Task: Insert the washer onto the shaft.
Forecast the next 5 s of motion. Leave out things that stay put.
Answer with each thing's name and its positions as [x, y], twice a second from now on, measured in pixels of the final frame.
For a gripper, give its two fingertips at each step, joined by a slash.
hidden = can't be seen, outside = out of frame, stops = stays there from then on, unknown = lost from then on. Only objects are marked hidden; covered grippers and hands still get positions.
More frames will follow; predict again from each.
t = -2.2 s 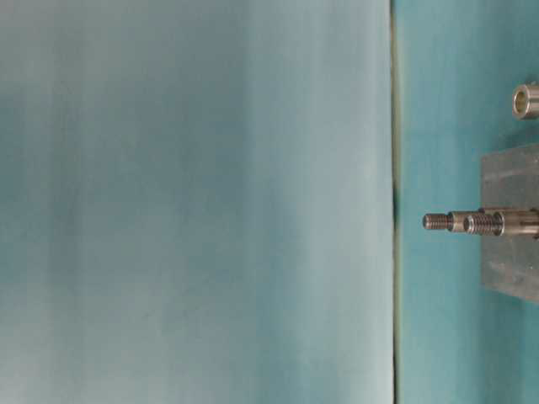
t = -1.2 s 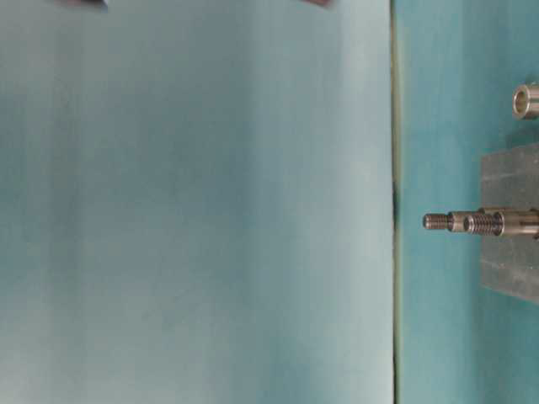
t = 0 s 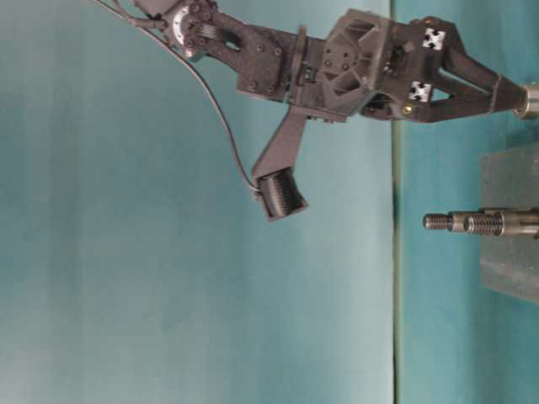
small metal ring washer: [527, 102] [527, 102] [527, 102] [527, 102] [488, 114] [430, 166] [408, 206] [415, 216] [422, 218] [450, 220] [474, 221]
robot's right gripper: [515, 108]/[473, 108] [532, 115]/[487, 113] [537, 114]/[495, 113] [533, 113]/[503, 112] [510, 119]/[492, 119] [411, 182]/[399, 180] [406, 217]/[395, 214] [413, 234]/[401, 230] [422, 227]/[410, 224] [431, 224]/[402, 215] [428, 218]/[398, 209]

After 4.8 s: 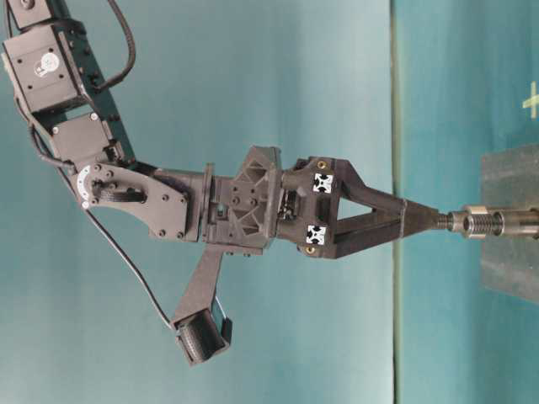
large metal ring washer: hidden hidden hidden hidden hidden hidden hidden hidden [433, 180] [464, 222] [486, 221]
robot's right gripper: [429, 227]/[398, 217] [397, 159]/[371, 157] outside/[493, 80] outside/[535, 97] outside/[536, 91] outside outside outside [428, 200]/[415, 197] [469, 241]/[452, 238] [489, 237]/[470, 234]

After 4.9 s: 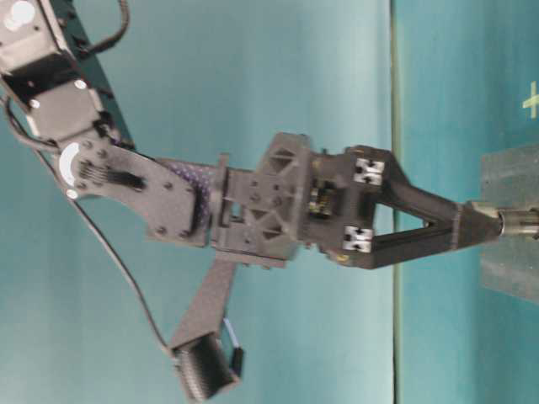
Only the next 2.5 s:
large metal ring washer: [483, 221] [503, 222] [528, 224] stops
robot's right gripper: [481, 240]/[463, 236] [512, 236]/[464, 228] [525, 241]/[483, 233] [440, 237]/[414, 226] [452, 211]/[424, 211] [313, 140]/[312, 149]

